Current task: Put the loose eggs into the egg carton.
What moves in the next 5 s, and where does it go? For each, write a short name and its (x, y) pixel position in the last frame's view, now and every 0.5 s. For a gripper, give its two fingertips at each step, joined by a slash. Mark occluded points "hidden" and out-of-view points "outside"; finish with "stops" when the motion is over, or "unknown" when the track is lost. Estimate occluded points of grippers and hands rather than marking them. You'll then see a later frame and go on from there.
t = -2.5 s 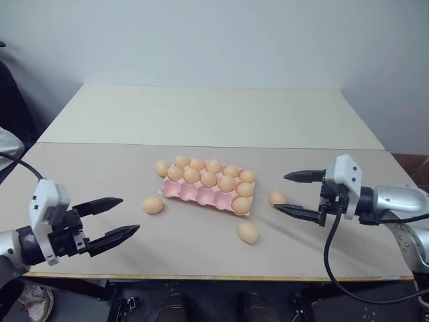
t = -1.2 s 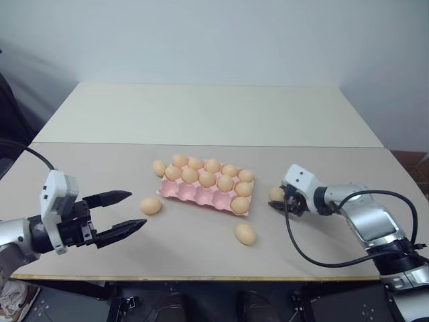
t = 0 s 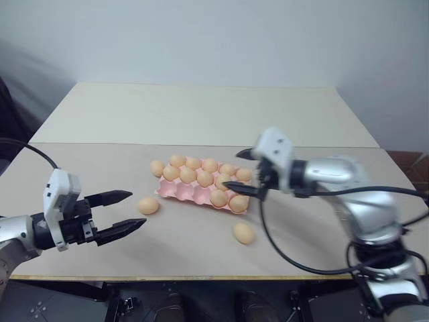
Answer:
light brown egg: (219, 198) (213, 197) (214, 197) (214, 197) (212, 197) (213, 197) (210, 197) (213, 197) stops
light brown egg: (243, 233) (237, 229) (241, 229) (221, 206) (196, 180) (195, 193) (193, 193) (196, 192) stops
light brown egg: (148, 205) (143, 206) (145, 206) (144, 206) (143, 207) (144, 206) (141, 207) (144, 204) (141, 194) (147, 168) (173, 185)
left gripper: (133, 193)/(147, 219) (117, 195)/(131, 222) (125, 195)/(138, 222) (124, 195)/(137, 222) (123, 195)/(137, 222) (119, 194)/(133, 220) (112, 201)/(128, 219) (130, 195)/(149, 205) (144, 186)/(157, 197) (151, 159)/(164, 172) (176, 167)/(188, 185)
right gripper: (235, 156)/(222, 183) (288, 193)/(278, 223) (244, 217)/(232, 237) (224, 200)/(213, 217) (199, 174)/(190, 190) (234, 155)/(221, 182) (278, 183)/(269, 213) (269, 177)/(261, 210) (264, 169)/(255, 206) (266, 167)/(254, 202) (266, 163)/(252, 197)

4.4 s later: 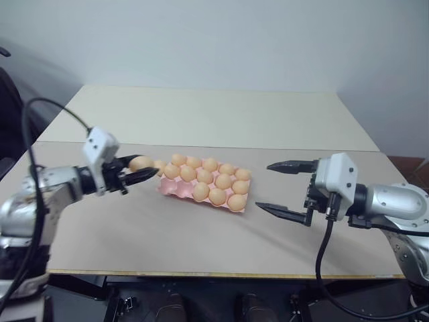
light brown egg: (141, 164) (168, 182) (178, 188) stops
light brown egg: (160, 168) (156, 168) (154, 168) (154, 169) (153, 169) (152, 170) (146, 171) (141, 171) (138, 163) (152, 174) (162, 186)
left gripper: (145, 157)/(160, 170) (171, 165)/(183, 182) (141, 172)/(156, 192) (112, 179)/(130, 197) (131, 172)/(144, 179) (150, 164)/(159, 161) (147, 166)/(155, 163) (144, 168)/(150, 169) (139, 161)/(148, 166) (153, 165)/(165, 175) (142, 166)/(157, 184)

